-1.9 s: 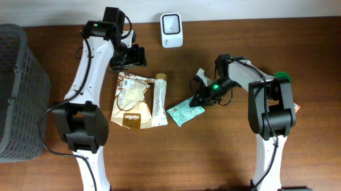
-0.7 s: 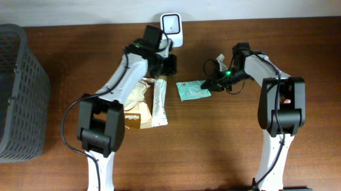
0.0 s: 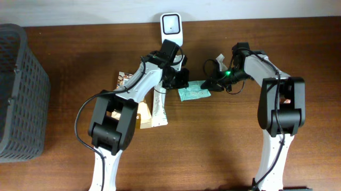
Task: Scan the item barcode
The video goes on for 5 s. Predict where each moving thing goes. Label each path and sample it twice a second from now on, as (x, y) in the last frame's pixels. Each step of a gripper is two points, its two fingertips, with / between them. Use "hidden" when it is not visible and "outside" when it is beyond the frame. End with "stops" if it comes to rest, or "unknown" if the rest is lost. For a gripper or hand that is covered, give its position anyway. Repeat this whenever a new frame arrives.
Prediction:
teal wipes packet: (194, 90) (194, 91) (194, 91) (193, 92) (192, 92) (197, 68) (203, 46) (177, 23) (177, 20) (178, 18) (178, 15)
robot's left gripper: (187, 84)/(187, 84) (183, 86)/(183, 86) (184, 87)/(184, 87) (183, 87)/(183, 87) (181, 88)/(181, 88) (125, 51)/(128, 50) (78, 59)/(102, 47) stops
robot's right gripper: (203, 88)/(203, 88) (202, 88)/(206, 90) (198, 86)/(203, 89) (196, 84)/(200, 86) (198, 86)/(198, 86) (203, 65)/(203, 65) (210, 43)/(210, 43) (187, 22)/(187, 22) (177, 9)/(177, 9) (180, 17)/(180, 17) (179, 16)/(179, 15)

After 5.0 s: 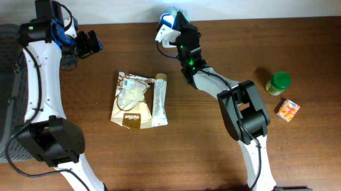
teal wipes packet: (178, 15) (202, 41) (227, 68) (251, 94) (263, 101) stops
white tube with gold cap: (159, 100) (159, 100) (159, 100) (159, 100) (159, 100) (159, 100) (159, 100) (159, 100) (159, 98) (165, 86) (176, 74)
robot's right gripper: (179, 16)/(179, 15) (173, 13)/(173, 13) (218, 52)/(219, 52) (255, 93)/(255, 93) (264, 97)/(273, 103) (223, 73)/(236, 77) (160, 95)/(169, 95) (154, 102)/(163, 103) (158, 103)/(158, 103) (164, 85)/(164, 85) (181, 72)/(181, 72)

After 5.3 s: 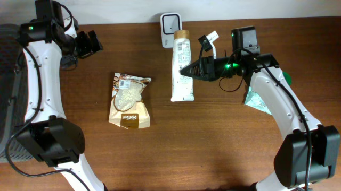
teal wipes packet: (263, 101) (263, 101) (263, 101) (263, 101) (263, 101) (263, 101) (263, 101) (263, 101) (267, 102) (273, 103) hidden
white tube with gold cap: (182, 66) (181, 46) (179, 22) (181, 17) (184, 21) (198, 35) (215, 52) (234, 73) (249, 90) (253, 92) (254, 92)
robot's right gripper: (182, 72)/(182, 72) (178, 55)/(178, 55) (178, 20)/(178, 20) (182, 24)/(183, 24) (190, 27)/(190, 27) (191, 30)/(191, 30) (203, 38)/(203, 38) (231, 82)/(231, 82) (252, 94)/(257, 96) (224, 70)/(237, 73) (160, 85)/(173, 87)

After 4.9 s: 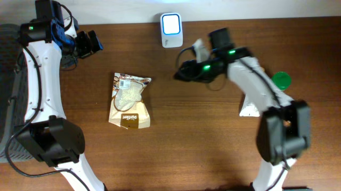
beige grain pouch: (129, 101) (129, 101) (129, 101) (129, 101) (129, 101) (127, 102) (124, 101) (149, 99) (173, 83) (187, 70) (188, 32)
robot's left gripper: (78, 59)/(102, 47) (96, 66)/(96, 66) (117, 92)/(117, 92) (117, 96)/(117, 96) (117, 97)/(117, 97) (117, 97)/(117, 97) (116, 97)/(116, 97) (114, 97)/(118, 95) (102, 89)/(124, 81) stops
robot's right gripper: (173, 77)/(186, 79) (150, 91)/(162, 93) (150, 91)/(161, 93) (150, 91)/(161, 93) (143, 95)/(153, 97) (129, 98)/(137, 100) (129, 98)/(129, 98) (151, 95)/(152, 95) (174, 78)/(174, 78) (190, 67)/(190, 67) (187, 26)/(187, 26)

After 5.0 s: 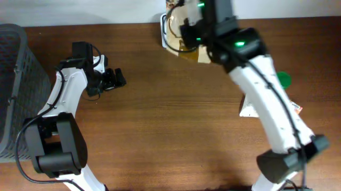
beige grain pouch: (188, 30) (188, 24) (190, 26) (192, 28) (191, 25) (194, 25) (197, 24) (229, 72) (235, 101) (231, 101) (231, 101)
robot's right gripper: (187, 24)/(187, 24) (189, 13)/(189, 13) (188, 23)/(188, 23) (192, 25)/(192, 25) (189, 22)/(189, 22) (186, 21)/(186, 21) (199, 14)/(199, 14) (234, 66)/(235, 66) (246, 91)/(256, 93) (240, 75)/(264, 77) (253, 87)/(290, 85)

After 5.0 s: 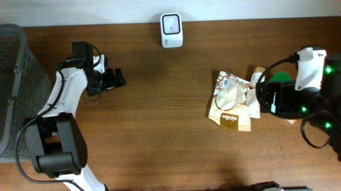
robot's left gripper: (102, 89)/(124, 81) (102, 89)/(124, 81) (102, 89)/(124, 81) (102, 89)/(124, 81) (102, 89)/(124, 81) (102, 89)/(124, 82) (89, 75)/(117, 74) (88, 111)/(118, 114) (89, 119)/(119, 124) stops
robot's right gripper: (253, 87)/(290, 85) (273, 79)/(314, 82) (257, 101)/(292, 101) (239, 114)/(267, 112) (237, 117)/(264, 115) stops

